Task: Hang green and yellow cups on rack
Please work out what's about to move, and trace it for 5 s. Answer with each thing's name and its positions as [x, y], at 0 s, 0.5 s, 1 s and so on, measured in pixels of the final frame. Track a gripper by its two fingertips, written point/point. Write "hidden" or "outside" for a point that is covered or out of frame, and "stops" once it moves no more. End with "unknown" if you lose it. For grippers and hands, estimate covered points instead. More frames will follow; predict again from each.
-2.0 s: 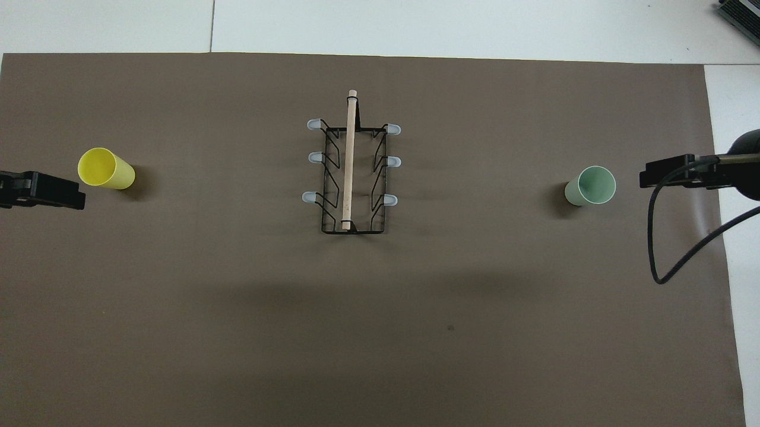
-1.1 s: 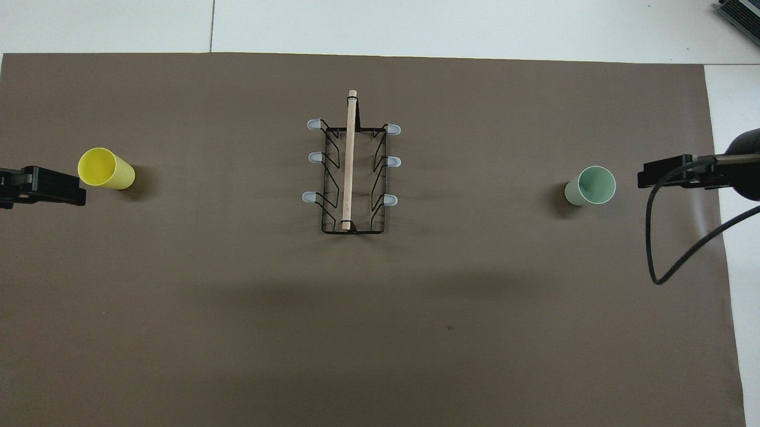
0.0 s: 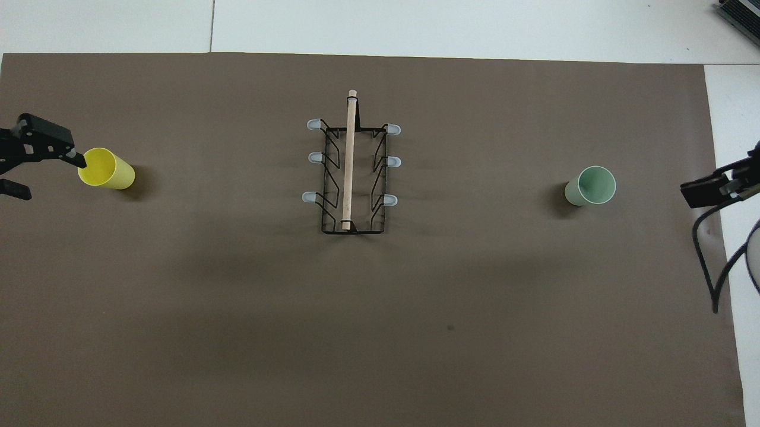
yellow cup: [107, 168] [107, 168] [107, 168] [107, 168] [107, 168] [108, 168] [114, 168] [124, 163] [138, 153] [154, 154] [214, 157]
green cup: [590, 186] [590, 186] [590, 186] [590, 186] hidden [590, 186] [590, 186] [593, 186] [599, 185] [605, 186] [606, 185]
robot's left gripper: [81, 166]/[29, 195] [79, 146]/[53, 194] [72, 136]/[71, 181] [70, 155]/[73, 194] [103, 167]/[110, 202] [107, 164]/[118, 200] [121, 158]/[133, 193] [134, 155]/[141, 185] [158, 137]/[155, 169] [160, 134]/[146, 166] [220, 135]/[193, 162]
robot's right gripper: [754, 158]/[689, 188] [743, 162]/[702, 212] [703, 166]/[680, 221] [646, 163]/[643, 214] [606, 162]/[615, 207] [573, 173]/[586, 214] [566, 180]/[582, 218] [570, 181]/[589, 217] [582, 172]/[603, 208] [592, 167]/[614, 200] [596, 170]/[612, 194]

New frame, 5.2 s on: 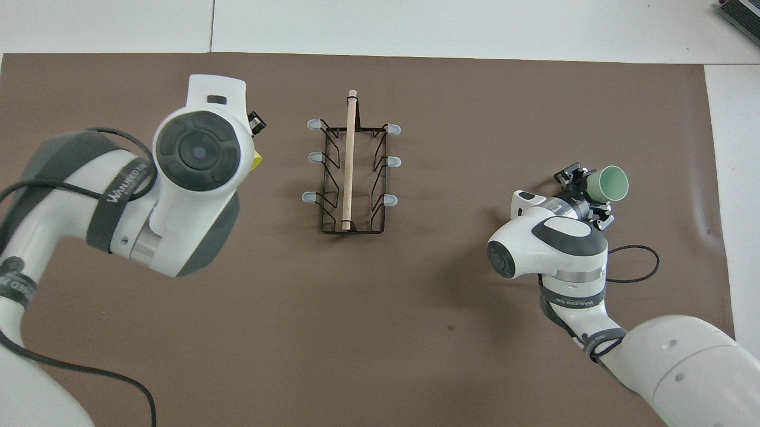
yellow cup: [240, 157] hidden [285, 178] [302, 191] [310, 198] stops
green cup: [606, 185] [614, 182] [598, 180] [560, 176] [550, 173] [574, 176] [560, 175] [496, 166] [431, 174] [405, 183] [391, 191]
robot's left gripper: [243, 137]/[215, 161] [283, 159]/[254, 180] [298, 164]/[271, 186] [317, 174]/[289, 195] [318, 166]/[280, 194] [281, 148]/[235, 172] [183, 139]/[127, 153] [74, 135]/[12, 142] [19, 142]/outside [28, 167]/outside [68, 179]/[2, 178]
robot's right gripper: [595, 170]/[610, 194] [595, 167]/[604, 194] [600, 165]/[597, 195] [556, 163]/[547, 195] [536, 154]/[526, 189] [557, 159]/[548, 197] [548, 154]/[538, 196] [486, 140]/[472, 179] [417, 151]/[398, 186] [394, 162]/[374, 194] [386, 168]/[367, 197]

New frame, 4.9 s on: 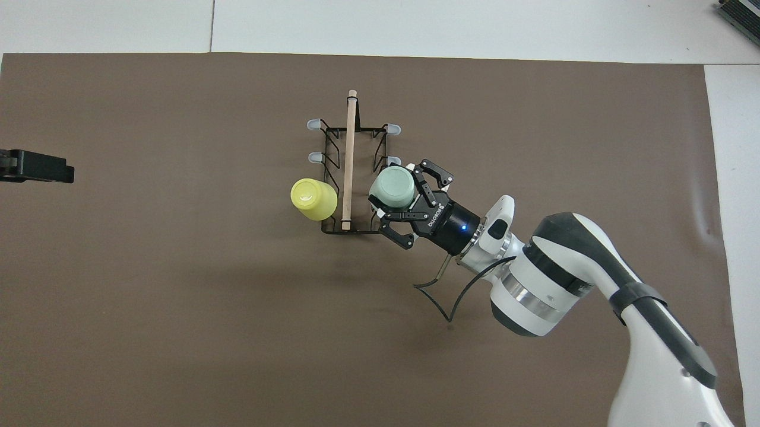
green cup: [392, 190] [381, 198] [381, 205] [382, 209] [382, 210] [382, 210] [382, 207] [382, 205] stops
robot's left gripper: [68, 177]/[2, 176] [79, 192]/[12, 190] [65, 197]/outside [71, 202]/[2, 202] [75, 202]/[5, 202] [79, 194]/[10, 194] [80, 189]/[11, 189] [74, 189]/[5, 190] [80, 192]/[12, 193] stops
robot's right gripper: [387, 166]/[368, 196] [377, 175]/[358, 203] [377, 184]/[360, 211] [377, 186]/[360, 215] [385, 183]/[361, 222] [390, 182]/[366, 220] [430, 168]/[408, 209] [474, 168]/[459, 213] [547, 155]/[536, 203] [563, 161]/[559, 210] [575, 173]/[564, 219]

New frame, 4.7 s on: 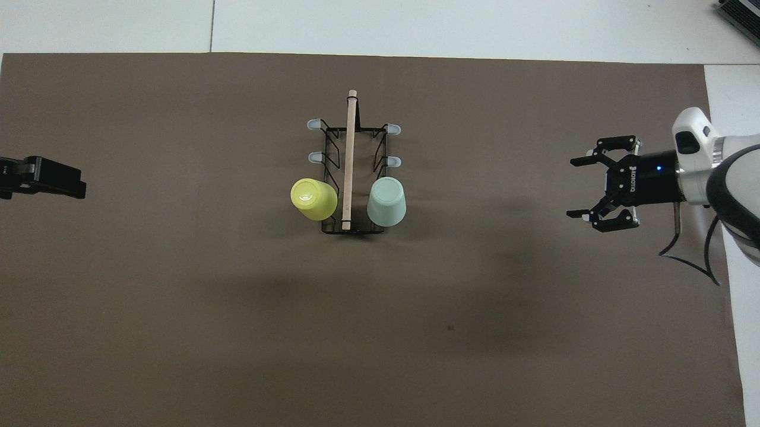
robot's right gripper: [571, 165]/[568, 212] [584, 187]/[567, 229] [614, 190]/[583, 221] [646, 178]/[606, 198] [664, 182]/[614, 190] [644, 188]/[592, 192] [658, 187]/[606, 189] [658, 187]/[606, 189] [658, 182]/[605, 185] stops

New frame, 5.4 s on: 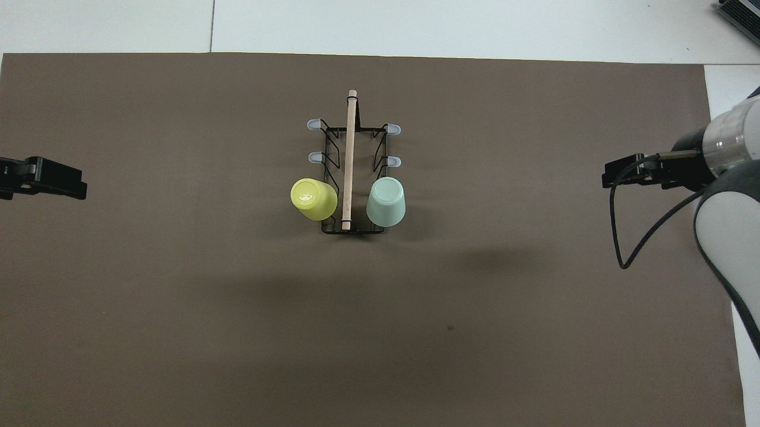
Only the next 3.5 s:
robot's right gripper: [663, 182]/[607, 181] [670, 181]/[613, 180] [690, 186]/[629, 185] [703, 189]/[640, 188] [704, 211]/[641, 210] [702, 197]/[640, 196] [706, 183]/[642, 182] [712, 181]/[646, 184]

